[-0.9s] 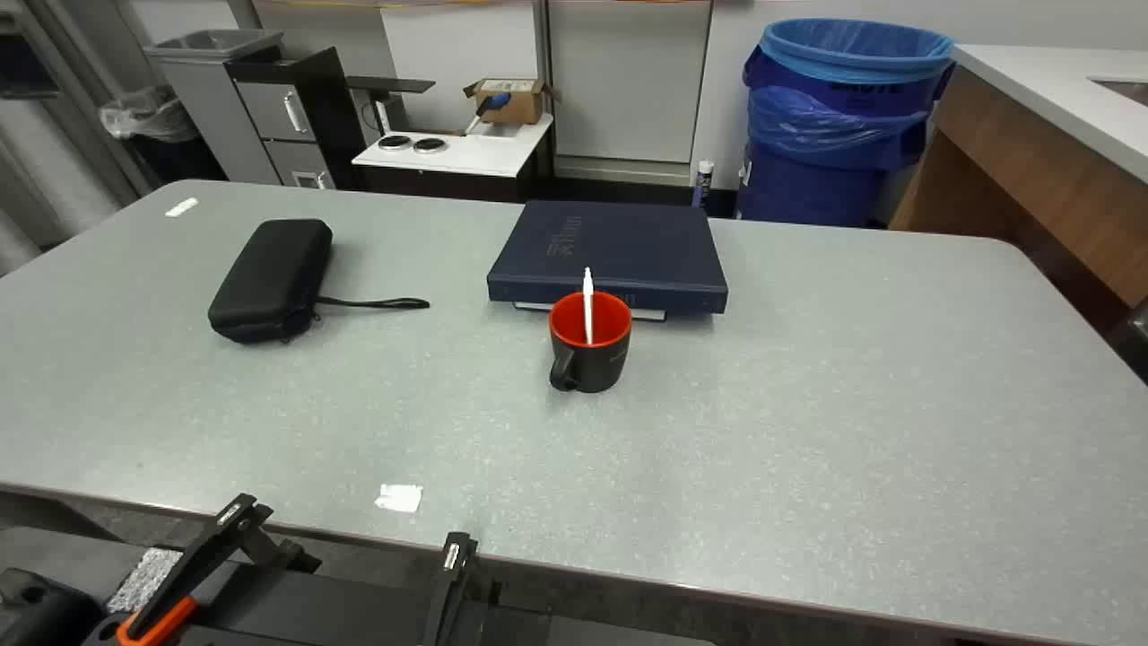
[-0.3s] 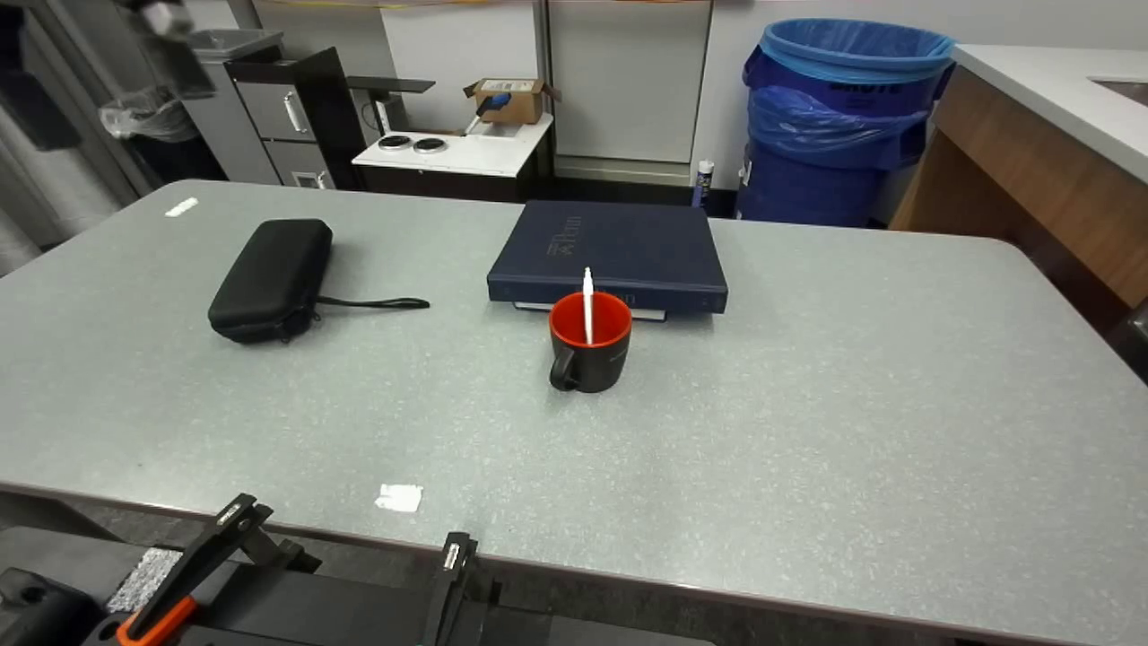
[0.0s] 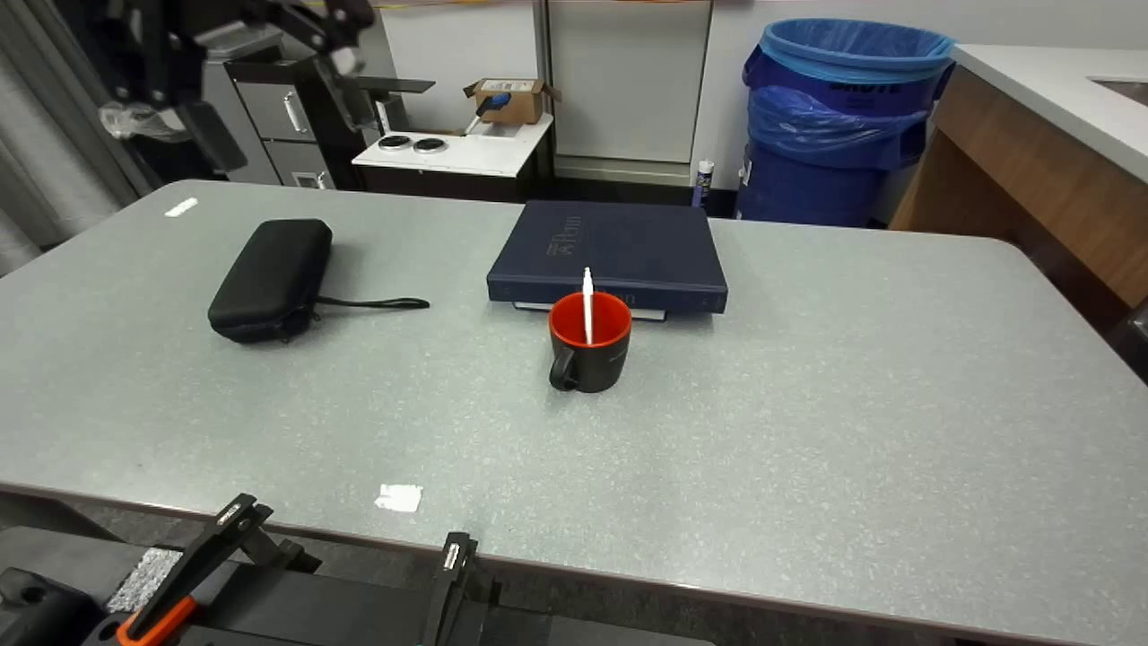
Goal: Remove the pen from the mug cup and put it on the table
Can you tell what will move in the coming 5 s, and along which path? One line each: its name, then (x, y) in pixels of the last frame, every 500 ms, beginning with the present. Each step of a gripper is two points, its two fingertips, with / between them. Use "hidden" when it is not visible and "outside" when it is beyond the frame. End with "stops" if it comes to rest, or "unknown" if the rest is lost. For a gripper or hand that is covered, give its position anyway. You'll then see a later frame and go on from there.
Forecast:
white pen: (588, 319) (588, 319) (588, 319) (588, 319) (588, 319) (588, 319) (588, 319) (586, 321) (576, 321) (565, 299) (484, 255)
gripper: (357, 120)/(236, 161) (447, 173)/(326, 198) (482, 188)/(370, 209) (607, 254)/(519, 256) (615, 265)/(532, 265) (611, 270)/(533, 268) (618, 279)/(545, 276) (600, 288)/(556, 284) (584, 284)/(577, 283) (578, 259)/(573, 259) (506, 180)/(500, 180)

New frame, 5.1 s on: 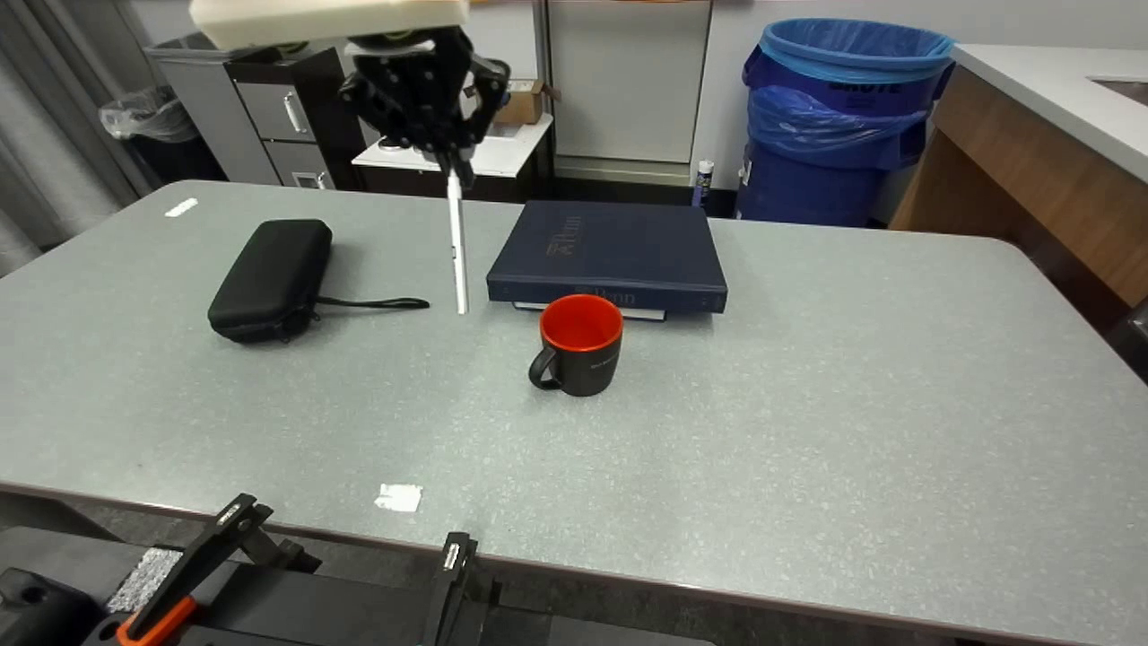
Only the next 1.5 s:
white pen: (457, 242) (407, 331) (436, 353) (447, 359)
gripper: (464, 182)/(458, 182) (407, 288)/(401, 289) (434, 309)/(430, 310) (454, 296)/(421, 305)

